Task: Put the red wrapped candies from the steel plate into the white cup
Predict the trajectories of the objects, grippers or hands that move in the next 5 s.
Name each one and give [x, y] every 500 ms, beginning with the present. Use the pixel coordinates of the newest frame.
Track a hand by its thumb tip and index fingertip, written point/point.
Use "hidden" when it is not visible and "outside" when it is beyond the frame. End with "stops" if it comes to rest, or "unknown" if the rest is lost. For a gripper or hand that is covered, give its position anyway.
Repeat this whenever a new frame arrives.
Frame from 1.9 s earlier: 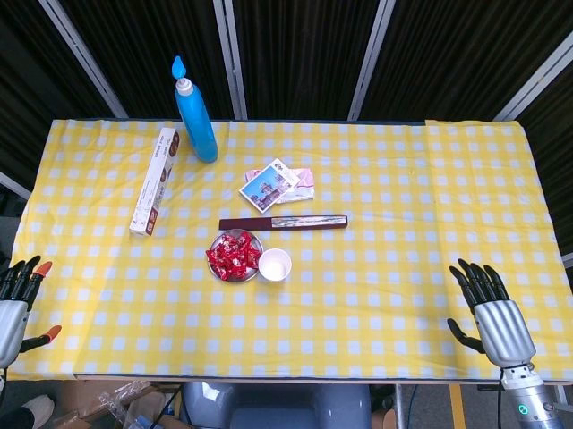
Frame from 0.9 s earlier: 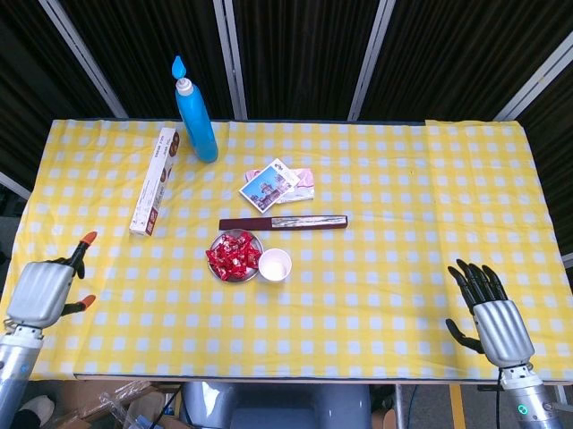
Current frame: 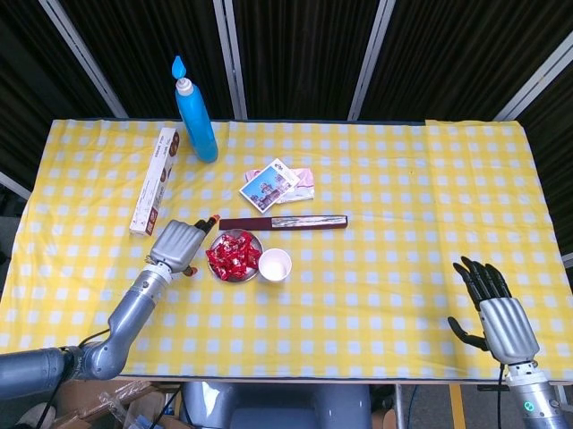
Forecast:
red wrapped candy: [214, 256] [214, 256] hidden hidden hidden [213, 268] [213, 269] hidden hidden [213, 269] [213, 269]
red wrapped candy: [244, 240] [244, 240] [244, 240] [243, 244] hidden hidden hidden [263, 251] [269, 262] [273, 269] [275, 268]
left robot hand: [195, 270]/[218, 217] [210, 278]/[235, 228] [219, 280]/[243, 232] [225, 278]/[243, 239] [225, 269]/[235, 248] [222, 262]/[232, 246] [223, 249]/[230, 237] [252, 251]/[259, 238] [268, 257]/[279, 240] [274, 262]/[287, 240] [260, 265]/[277, 233]

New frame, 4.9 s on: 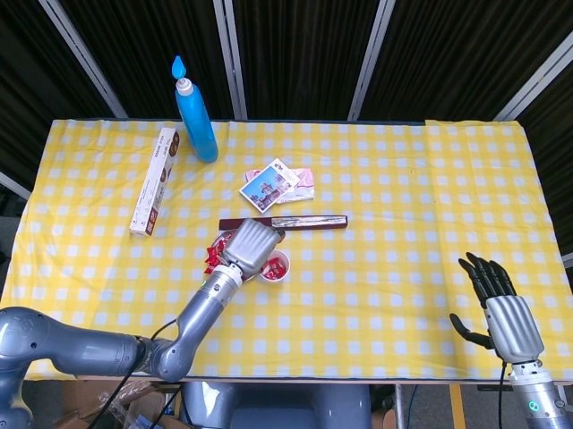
red wrapped candy: [213, 269] [213, 269] [213, 269] [213, 269] hidden [186, 270] hidden [186, 270] stops
red wrapped candy: [215, 256] hidden [215, 256] hidden hidden hidden hidden hidden [269, 262] hidden hidden
left robot hand: [266, 265]/[282, 236] [237, 263]/[256, 223] [201, 275]/[221, 237] [209, 278]/[227, 240] [212, 274]/[227, 246] [214, 268]/[225, 250] [219, 256]/[228, 242] [242, 248]/[250, 235] [268, 261]/[277, 245] [275, 266]/[286, 250] [263, 259]/[277, 237]

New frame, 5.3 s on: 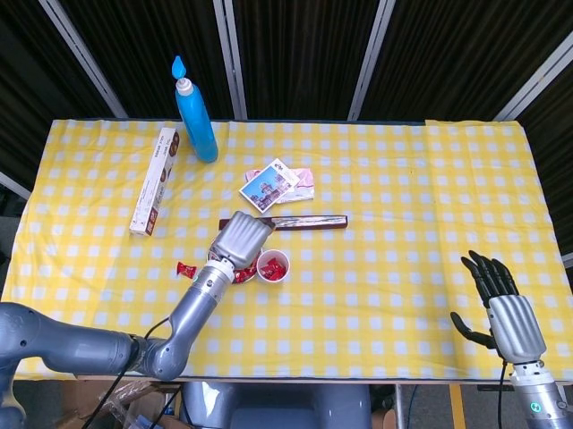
red wrapped candy: [250, 266] [250, 266] [249, 267] [249, 269] [249, 273] [252, 279] [254, 283] stops
red wrapped candy: [236, 272] [236, 272] [237, 273] [238, 274] [238, 274] hidden hidden hidden [265, 257] [275, 265] [276, 267]
left robot hand: [256, 255]/[271, 230] [232, 270]/[248, 240] [231, 277]/[250, 245] [232, 279]/[251, 247] [235, 276]/[249, 254] [234, 270]/[243, 255] [233, 259]/[242, 245] [238, 249]/[247, 235] [262, 257]/[272, 242] [272, 265]/[284, 247] [269, 264]/[285, 243]

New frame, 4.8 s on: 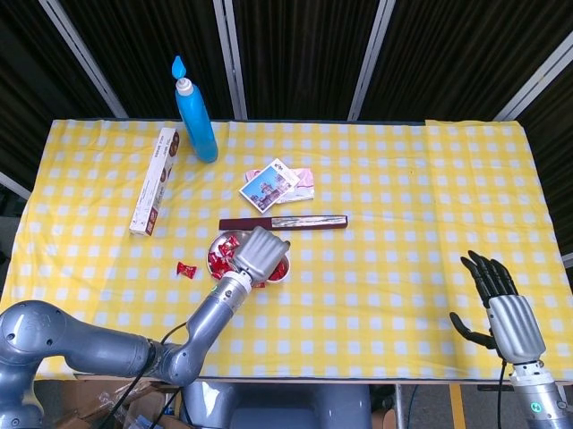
red wrapped candy: [186, 270] [186, 270] [186, 270] [186, 270] [186, 270] [186, 270] [189, 274] [199, 254] [249, 248] [262, 257] [271, 262]
left robot hand: [273, 267]/[286, 248] [264, 260]/[282, 235] [231, 262]/[247, 233] [204, 266]/[221, 237] [177, 276]/[193, 243] [178, 282]/[192, 252] [184, 281]/[194, 267] [193, 261]/[202, 245] [243, 255]/[253, 237] [255, 263]/[269, 239] [250, 270]/[269, 240]

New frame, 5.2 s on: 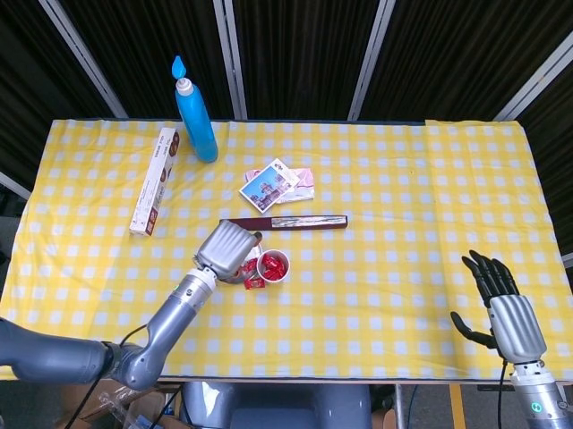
red wrapped candy: [254, 283] [254, 283] [254, 283] [256, 286] [255, 294] [254, 302] stops
left robot hand: [237, 273]/[259, 240] [219, 286]/[240, 263] [228, 300]/[250, 276] [235, 305]/[257, 280] [236, 310]/[256, 288] [236, 309]/[253, 289] [231, 305]/[246, 280] [230, 308]/[242, 277] [242, 311]/[252, 285] [250, 310]/[258, 287] [252, 309]/[259, 290]

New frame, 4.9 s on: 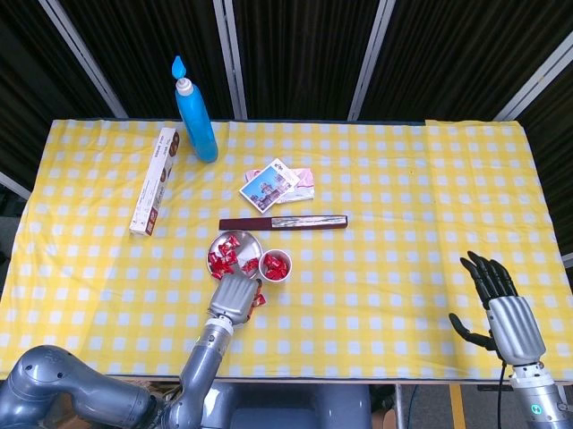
red wrapped candy: [254, 302] [255, 301] [257, 302] [246, 294] [249, 269] [265, 258] [275, 261] stops
left robot hand: [252, 309]/[259, 290] [252, 308]/[260, 291] [253, 307]/[260, 294] [242, 299]/[249, 286] [243, 275]/[251, 261] [258, 263]/[266, 249] [269, 265]/[276, 251] [264, 268]/[272, 245] [225, 262]/[235, 234] [224, 273]/[235, 244] [237, 274]/[249, 248]

